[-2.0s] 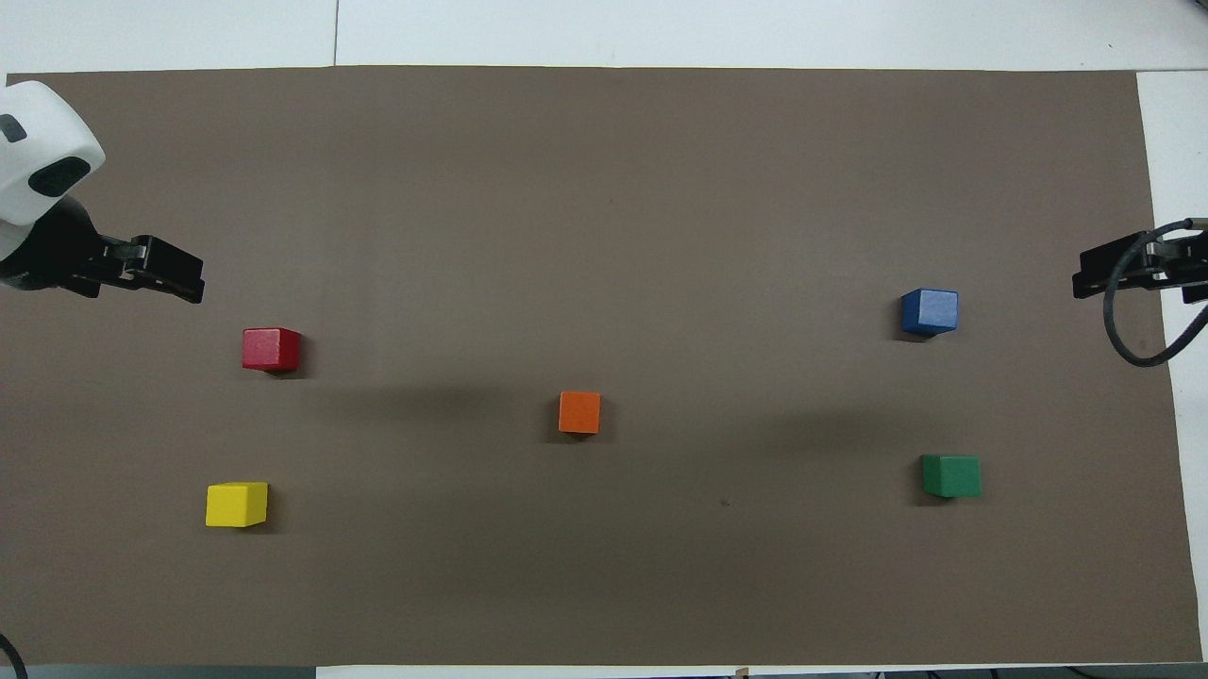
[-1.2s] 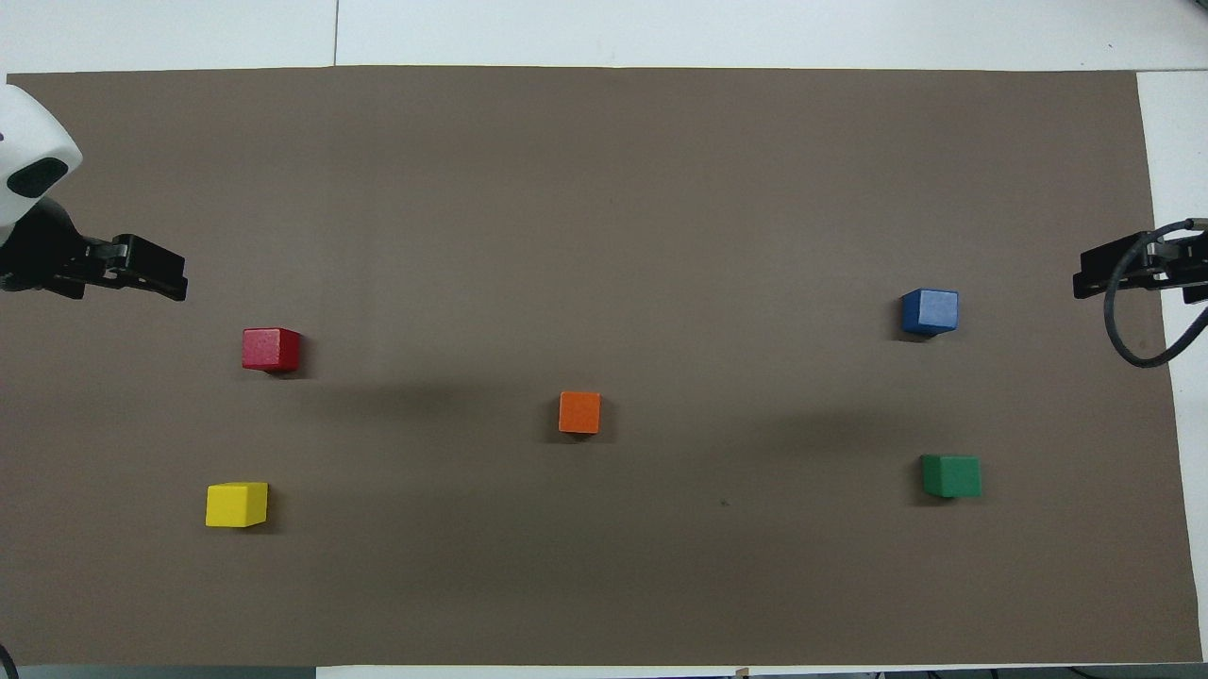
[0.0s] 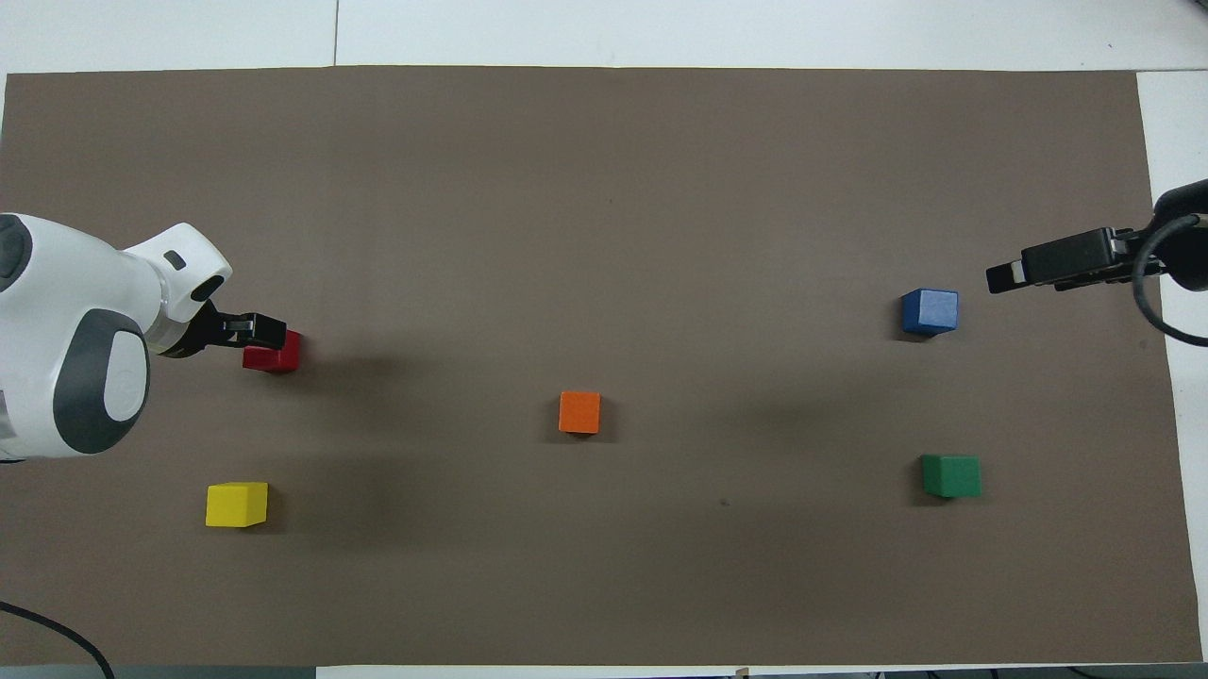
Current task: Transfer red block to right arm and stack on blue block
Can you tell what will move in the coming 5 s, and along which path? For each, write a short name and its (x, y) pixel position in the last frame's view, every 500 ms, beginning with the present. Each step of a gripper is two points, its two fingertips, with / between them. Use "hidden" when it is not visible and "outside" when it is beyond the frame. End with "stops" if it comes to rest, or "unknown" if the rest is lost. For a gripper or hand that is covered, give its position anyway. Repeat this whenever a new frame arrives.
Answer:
red block: (270, 349) (270, 349) (270, 349) (270, 349) (277, 339) (312, 312) (429, 287) (540, 319) (606, 358) (624, 369) (642, 379)
robot's left gripper: (275, 338)/(202, 338) (287, 346)/(217, 346) (299, 344)/(232, 345) (290, 346)/(252, 346) (289, 327)/(254, 347) (317, 283)/(295, 332) (446, 249)/(444, 310) (537, 287)/(548, 344) (606, 329)/(621, 385) (629, 334)/(647, 390) (637, 343)/(652, 399)
robot's right gripper: (1051, 280)/(992, 281) (949, 333)/(950, 324) (894, 360)/(938, 337) (884, 317)/(959, 289) (857, 328)/(932, 300) (770, 370)/(829, 345) (714, 392)/(771, 368) (683, 378)/(747, 355) (649, 361)/(712, 344) (636, 364)/(696, 350) (622, 364)/(679, 351)

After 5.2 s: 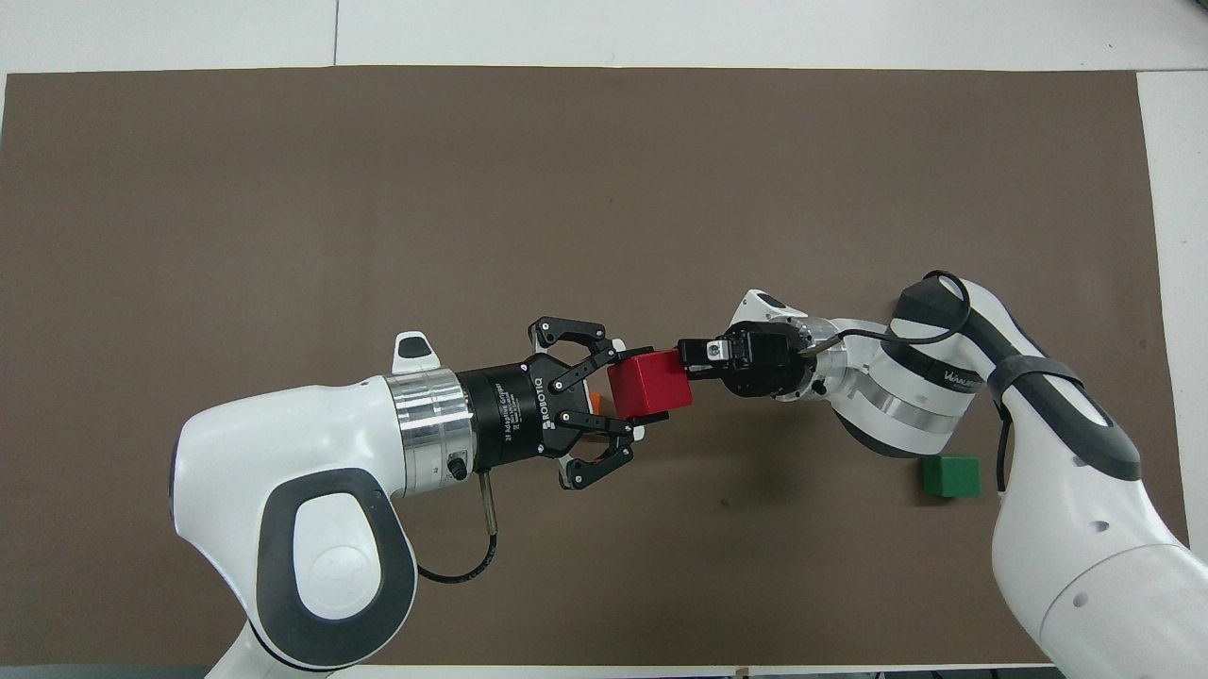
red block: (649, 383) (650, 384) (647, 383) (644, 376) (644, 364) (655, 364) (766, 353) (939, 343) (1033, 333) (1058, 316) (1028, 298)
robot's left gripper: (647, 352)/(660, 407) (650, 353)/(662, 408) (647, 350)/(658, 405) (643, 344)/(657, 407) (587, 299)/(611, 394) (446, 277)/(458, 371) (331, 322)/(300, 395) (256, 353)/(178, 382) (196, 369)/(102, 380) (195, 376)/(100, 385) (200, 349)/(106, 356)
robot's right gripper: (622, 363)/(679, 351) (614, 364)/(665, 354) (616, 359)/(648, 353) (614, 355)/(646, 349) (613, 343)/(642, 337) (617, 339)/(637, 331) (735, 336)/(743, 322) (927, 324)/(903, 309) (1089, 330)/(1039, 322) (1066, 289)/(1010, 288) (1043, 275)/(992, 275)

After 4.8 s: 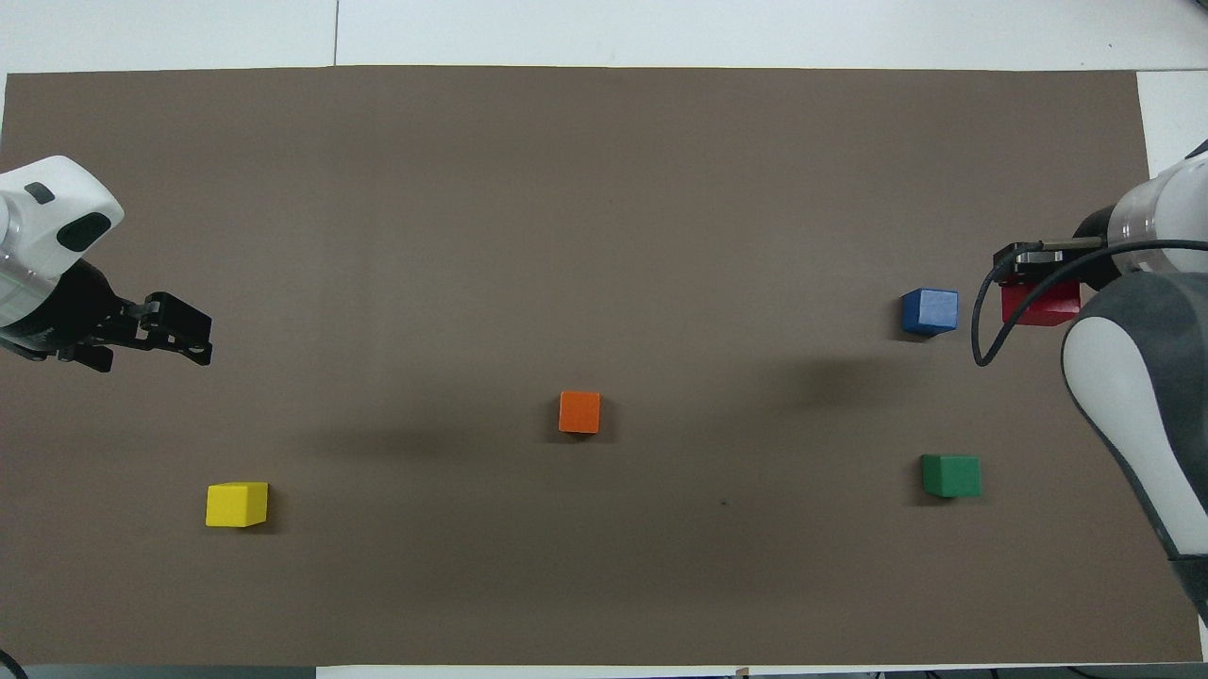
red block: (1040, 298) (1001, 298) (979, 289) (965, 285) (954, 292) (948, 297) stops
robot's left gripper: (200, 353)/(106, 360) (189, 332)/(93, 340) (176, 332)/(78, 341) (206, 325)/(108, 328) (187, 322)/(87, 328) stops
robot's right gripper: (1058, 275)/(1005, 275) (1020, 277)/(973, 278) (990, 273)/(948, 270) (978, 267)/(937, 264) (966, 274)/(927, 272) (963, 280)/(924, 277) (957, 285)/(918, 283) (956, 285)/(916, 283) (957, 285)/(918, 283) (959, 285)/(919, 283) (967, 285)/(914, 282)

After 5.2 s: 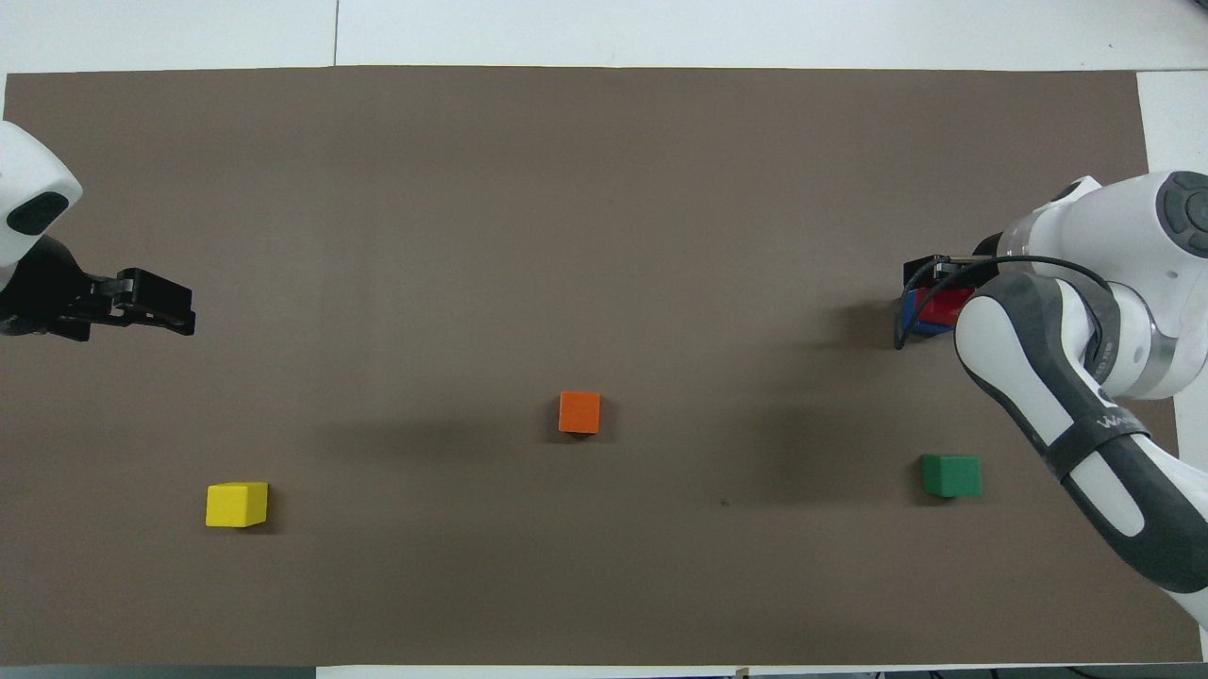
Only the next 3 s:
robot's right gripper: (977, 285)/(910, 281) (994, 268)/(924, 264) (1046, 283)/(966, 280) (1141, 312)/(1044, 311) (1156, 284)/(1057, 282) stops

